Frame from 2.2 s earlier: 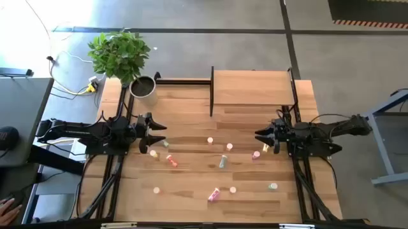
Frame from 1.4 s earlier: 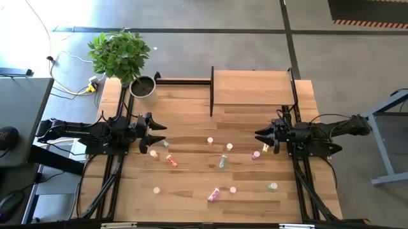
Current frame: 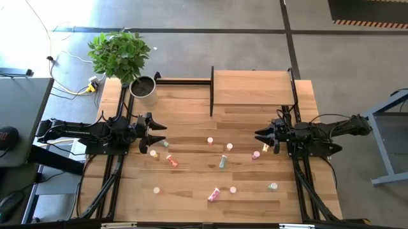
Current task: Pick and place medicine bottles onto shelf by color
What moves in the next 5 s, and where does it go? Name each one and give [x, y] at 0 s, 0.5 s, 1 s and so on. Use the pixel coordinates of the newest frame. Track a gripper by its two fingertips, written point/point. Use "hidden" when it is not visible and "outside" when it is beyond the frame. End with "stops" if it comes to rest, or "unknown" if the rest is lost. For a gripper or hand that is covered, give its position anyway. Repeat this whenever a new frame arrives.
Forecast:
robot's left gripper: [167, 129]/[166, 138] [167, 129]/[166, 138] [167, 130]/[166, 135] [167, 126]/[165, 130] [163, 121]/[161, 127] [155, 136]/[155, 144] [154, 143]/[154, 153] [154, 149]/[154, 159] [154, 148]/[154, 158] [154, 149]/[154, 156] [153, 152]/[153, 156]

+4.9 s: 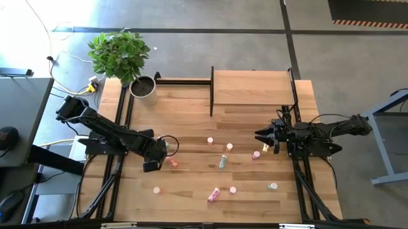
yellow medicine bottle with white cap: hidden hidden [177, 116] [182, 95] [196, 77] [206, 76] [208, 91] [210, 101] [213, 111] [214, 113] [214, 114]
robot's left gripper: [154, 151]/[154, 155] [154, 154]/[155, 159] [174, 120]/[176, 124] [179, 90]/[181, 95] [196, 70]/[197, 75] [206, 72]/[207, 77] [203, 92]/[203, 97] [206, 107]/[206, 112] [212, 109]/[212, 114] stops
robot's right gripper: [254, 137]/[254, 133] [254, 136]/[254, 133] [254, 137]/[254, 133] [254, 137]/[254, 133] [254, 137]/[254, 133] [254, 136]/[254, 133] [255, 131]/[255, 129] [261, 116]/[260, 114] [275, 100]/[275, 96] [263, 101]/[266, 95] [249, 110]/[251, 105]

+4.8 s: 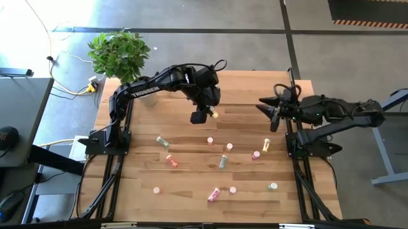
yellow medicine bottle with white cap: [214, 113] [214, 116] [216, 120] [216, 122] [216, 122] [217, 122] [219, 122] [241, 94] [253, 78] [248, 77] [238, 76]
robot's left gripper: [213, 109]/[212, 114] [214, 115]/[212, 120] [217, 119]/[214, 124] [217, 119]/[214, 123] [217, 119]/[214, 124] [217, 118]/[214, 124] [216, 112]/[212, 122] [214, 104]/[210, 115] [213, 98]/[209, 109] [214, 95]/[211, 105] [215, 94]/[212, 105]
robot's right gripper: [255, 106]/[258, 100] [237, 113]/[238, 108] [222, 121]/[222, 116] [216, 125]/[216, 120] [216, 125]/[215, 122] [216, 125]/[215, 123] [218, 123]/[218, 121] [235, 101]/[236, 98] [251, 82]/[253, 80] [245, 78]/[248, 77] [235, 77]/[237, 75]

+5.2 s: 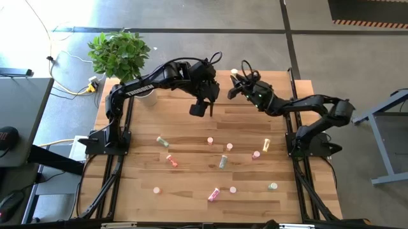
robot's right gripper: [231, 76]/[234, 75] [235, 75]/[237, 74] [251, 76]/[253, 75] [238, 76]/[240, 75] [234, 77]/[236, 76] [234, 78]/[237, 77] [234, 78]/[238, 76] [235, 77]/[240, 75] [235, 77]/[239, 75] [239, 76]/[243, 73] [242, 81]/[246, 79]

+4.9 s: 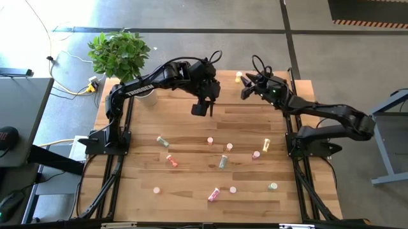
robot's left gripper: [216, 93]/[214, 104] [212, 114]/[208, 123] [207, 126]/[204, 134] [208, 123]/[206, 132] [197, 115]/[197, 124] [194, 110]/[194, 119] [195, 109]/[195, 119] [195, 109]/[195, 119] [195, 109]/[196, 118] [192, 95]/[192, 105] [194, 90]/[194, 99]
robot's right gripper: [241, 78]/[245, 75] [248, 96]/[252, 93] [257, 122]/[260, 119] [259, 144]/[262, 139] [258, 150]/[263, 144] [258, 156]/[263, 149] [256, 156]/[261, 150] [256, 157]/[260, 152] [257, 157]/[260, 154] [248, 155]/[251, 152] [245, 123]/[249, 121]

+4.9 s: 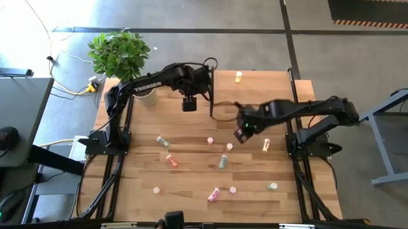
robot's left gripper: [192, 90]/[192, 99] [201, 92]/[201, 101] stops
robot's right gripper: [244, 131]/[247, 129] [257, 95]/[262, 92] [275, 75]/[280, 73] [269, 79]/[273, 78] [261, 79]/[265, 78] [262, 78]/[267, 77] [261, 80]/[265, 78] [261, 80]/[265, 79] [260, 81]/[266, 79] [260, 80]/[266, 77] [263, 70]/[269, 68]

